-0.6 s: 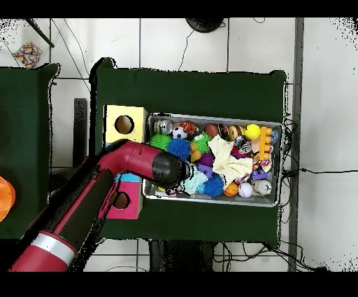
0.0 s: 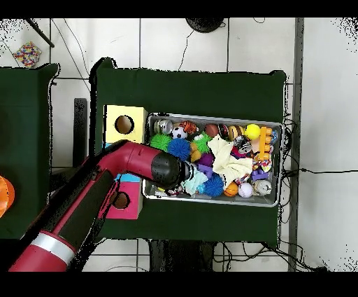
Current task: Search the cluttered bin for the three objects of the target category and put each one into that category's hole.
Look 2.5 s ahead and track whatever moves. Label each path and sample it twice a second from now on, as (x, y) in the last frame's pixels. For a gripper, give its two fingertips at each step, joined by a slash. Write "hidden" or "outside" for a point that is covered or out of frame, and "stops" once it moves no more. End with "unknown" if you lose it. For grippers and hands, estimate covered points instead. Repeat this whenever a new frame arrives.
patterned sock: (177, 189) (178, 187) (178, 184) (176, 181) (172, 178) (171, 177)
orange bowl: (0, 198) (0, 189) (0, 186) stops
gripper: (175, 189)/(171, 180) (175, 186)/(172, 175) (170, 181)/(168, 171) (166, 178)/(163, 168) (162, 175)/(160, 164) (160, 170)/(159, 160)

